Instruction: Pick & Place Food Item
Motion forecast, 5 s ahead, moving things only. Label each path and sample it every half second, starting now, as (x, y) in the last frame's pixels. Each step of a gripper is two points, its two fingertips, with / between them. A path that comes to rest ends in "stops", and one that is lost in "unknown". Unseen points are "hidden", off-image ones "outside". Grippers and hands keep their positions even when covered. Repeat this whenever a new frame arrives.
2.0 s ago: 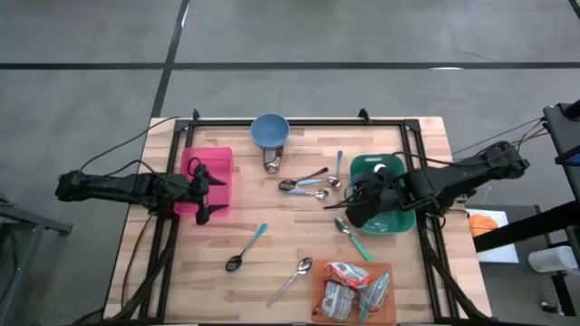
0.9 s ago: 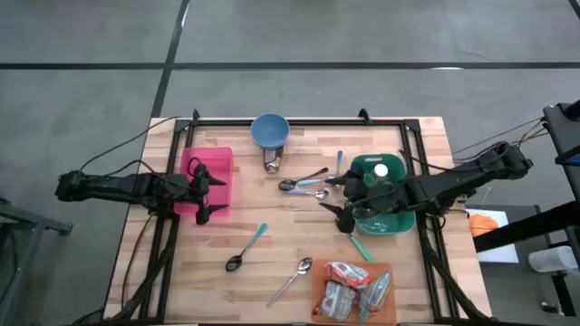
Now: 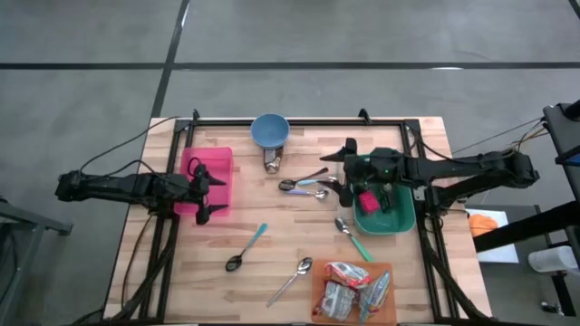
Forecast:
robot's left gripper: (226, 184)/(228, 205) (226, 184)/(228, 205) (226, 184)/(228, 205) (227, 193)/(225, 214) (227, 193)/(225, 215) (231, 188)/(231, 208) (232, 173)/(237, 178) (247, 168)/(263, 171) (256, 166)/(274, 165) (266, 164)/(284, 164) (264, 163)/(282, 163)

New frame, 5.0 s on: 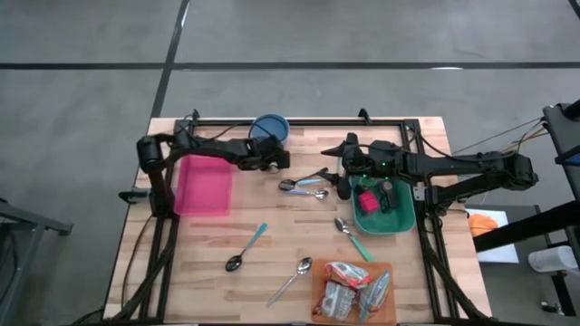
brown snack packet: (273, 158) (272, 159) (271, 165) (275, 178) (288, 182) (303, 189) (316, 198) (325, 204) (327, 208) (330, 212) (330, 212)
robot's left gripper: (264, 163)/(282, 163) (266, 164)/(279, 164) (265, 175)/(273, 176) (264, 189)/(272, 192) (275, 188)/(283, 192) (292, 190)/(298, 197) (311, 199)/(316, 207) (322, 208)/(325, 216) (322, 208)/(325, 216) (323, 209)/(326, 220) (323, 202)/(328, 219)

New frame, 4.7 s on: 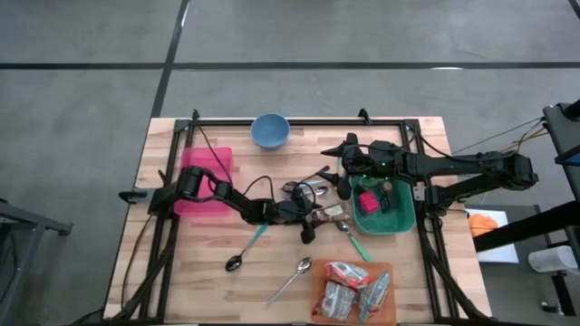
robot's left gripper: (322, 207)/(326, 222) (321, 199)/(327, 217) (305, 193)/(313, 210) (268, 173)/(277, 187) (237, 166)/(245, 178) (229, 164)/(236, 176) (230, 166)/(237, 178) (230, 166)/(237, 178) (230, 170)/(238, 183) stops

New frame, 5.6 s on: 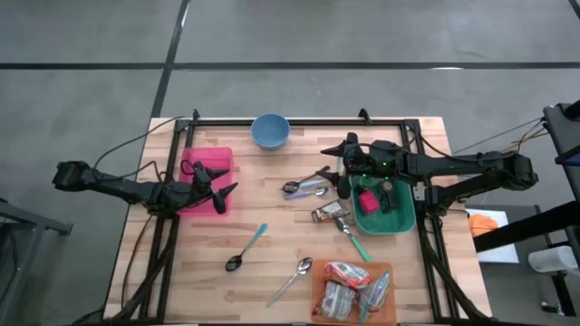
robot's right gripper: (316, 172)/(321, 153) (316, 170)/(322, 152) (332, 192)/(335, 171) (337, 202)/(341, 183) (336, 218)/(340, 199) (337, 222)/(337, 203) (345, 226)/(343, 207) (344, 221)/(342, 203) (343, 220)/(341, 205) (341, 214)/(341, 207) (341, 209)/(341, 209)

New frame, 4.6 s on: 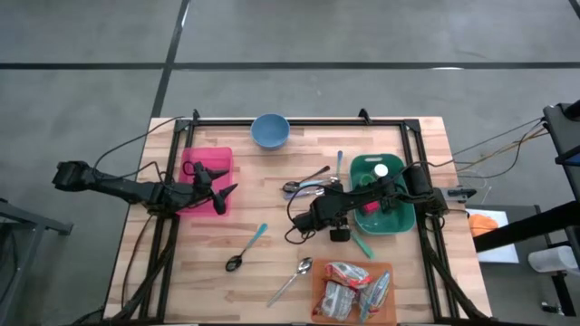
brown snack packet: hidden hidden hidden hidden hidden hidden hidden (386, 239) (402, 240) (395, 230) (388, 221)
robot's right gripper: (341, 213)/(341, 208) (341, 210)/(341, 209) (335, 208)/(335, 208) (330, 201)/(330, 201) (319, 205)/(319, 205) (326, 228)/(326, 228) (352, 236)/(352, 236) (394, 247)/(395, 247) (404, 243)/(405, 243) (394, 227)/(395, 227) (387, 216)/(388, 216)

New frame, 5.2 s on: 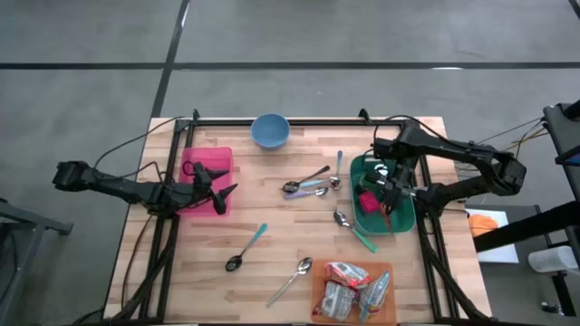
robot's right gripper: (387, 214)/(387, 214) (388, 217)/(388, 217) (389, 219)/(389, 219) (388, 218)/(389, 218) (384, 215)/(390, 218) (383, 214)/(391, 218) (384, 209)/(392, 213) (383, 200)/(391, 203) (369, 190)/(375, 188) (348, 188)/(351, 183) (335, 190)/(337, 182)

